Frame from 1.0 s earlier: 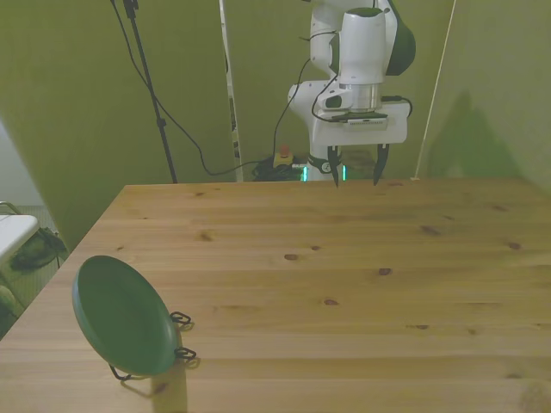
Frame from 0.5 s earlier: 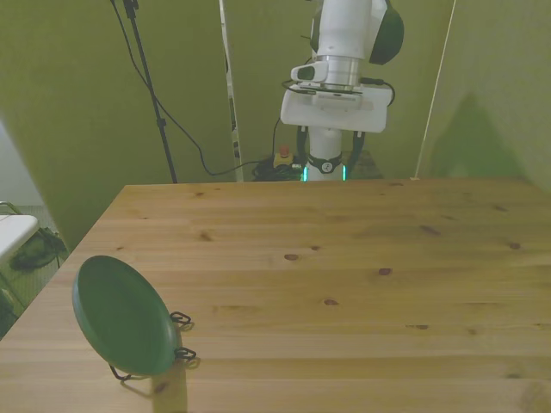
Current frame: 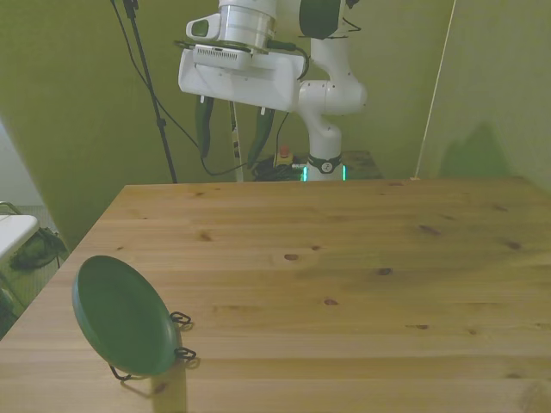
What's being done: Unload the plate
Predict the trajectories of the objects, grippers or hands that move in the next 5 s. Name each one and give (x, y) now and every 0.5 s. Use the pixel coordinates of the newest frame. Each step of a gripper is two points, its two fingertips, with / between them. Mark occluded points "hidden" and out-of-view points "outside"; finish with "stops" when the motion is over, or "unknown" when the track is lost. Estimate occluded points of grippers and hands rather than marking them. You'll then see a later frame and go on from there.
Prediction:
green plate: (126, 316) (126, 316) (126, 316) (126, 316) (126, 316) (126, 316) (126, 316) (124, 317) (117, 325) (127, 304) (220, 251)
gripper: (217, 156)/(258, 165) (165, 154)/(207, 168) (111, 174)/(158, 195) (112, 208)/(160, 227) (72, 226)/(124, 243) (59, 259)/(110, 281) (53, 254)/(101, 281) (70, 266)/(99, 283) (84, 273)/(93, 278) (88, 266)/(88, 266) (162, 198)/(162, 198)

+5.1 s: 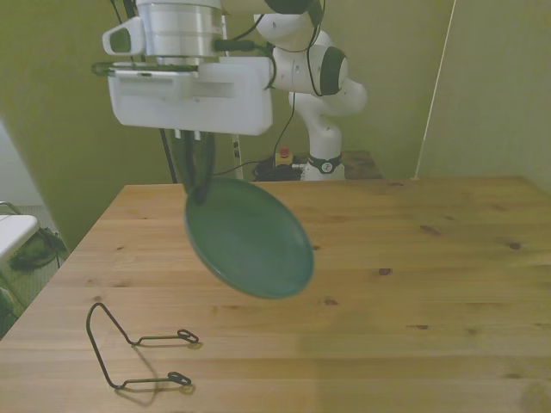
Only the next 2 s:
green plate: (249, 238) (333, 318) (338, 349) (329, 355) (326, 357)
gripper: (190, 197)/(190, 197) (276, 279)/(276, 279) (285, 321)/(285, 321) (271, 329)/(271, 329) (263, 299)/(278, 302)

